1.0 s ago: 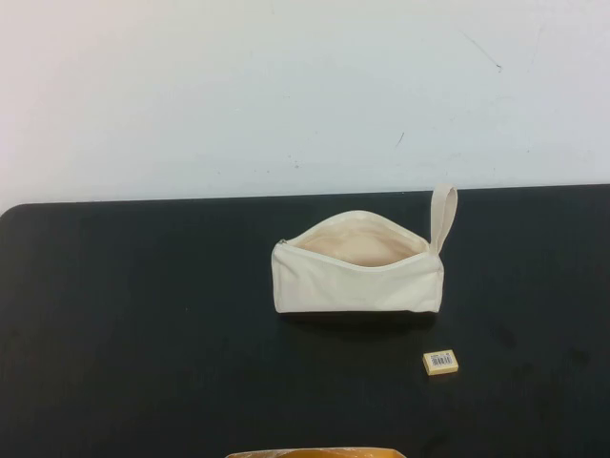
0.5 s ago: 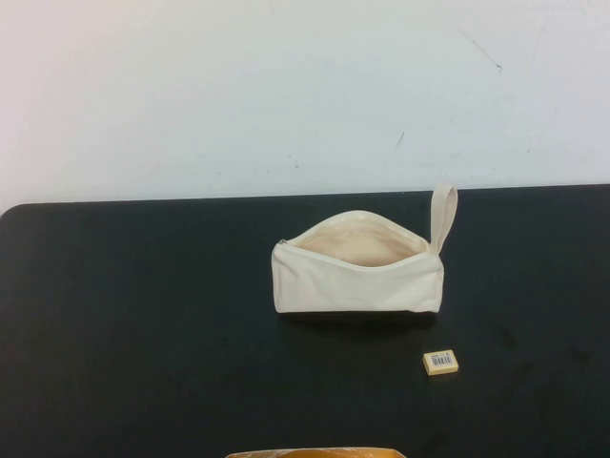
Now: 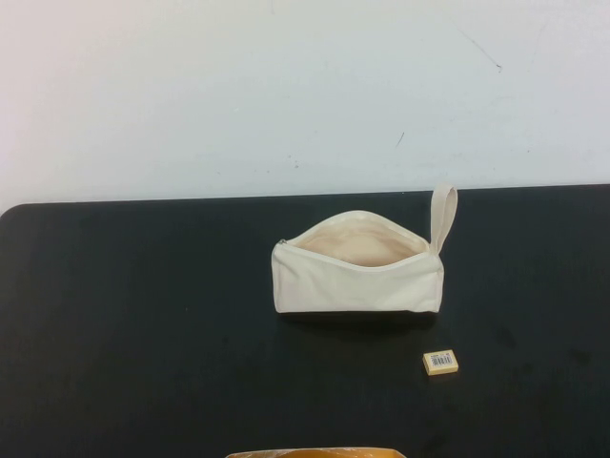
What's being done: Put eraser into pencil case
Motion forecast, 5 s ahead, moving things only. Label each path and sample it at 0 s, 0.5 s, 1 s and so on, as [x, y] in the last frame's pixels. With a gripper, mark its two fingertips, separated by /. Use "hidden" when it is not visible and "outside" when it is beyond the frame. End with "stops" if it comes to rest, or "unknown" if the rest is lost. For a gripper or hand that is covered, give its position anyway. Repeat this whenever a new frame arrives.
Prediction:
robot's right gripper: outside outside outside outside [561, 299]/[561, 299] [489, 354]/[492, 352] [429, 346]/[474, 327] [419, 367]/[462, 350] [425, 372]/[460, 357] [436, 370]/[460, 357] [387, 201]/[413, 189]

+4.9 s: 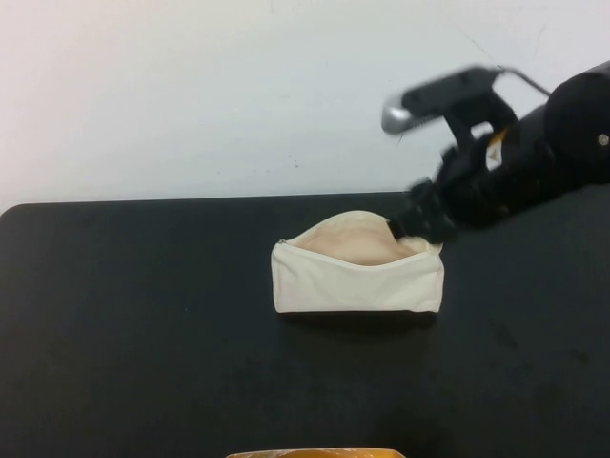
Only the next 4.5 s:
robot's right gripper: [405, 226]/[432, 214] [352, 231]/[382, 219] [394, 151]/[399, 149] [556, 193]/[556, 193] outside outside outside outside stops

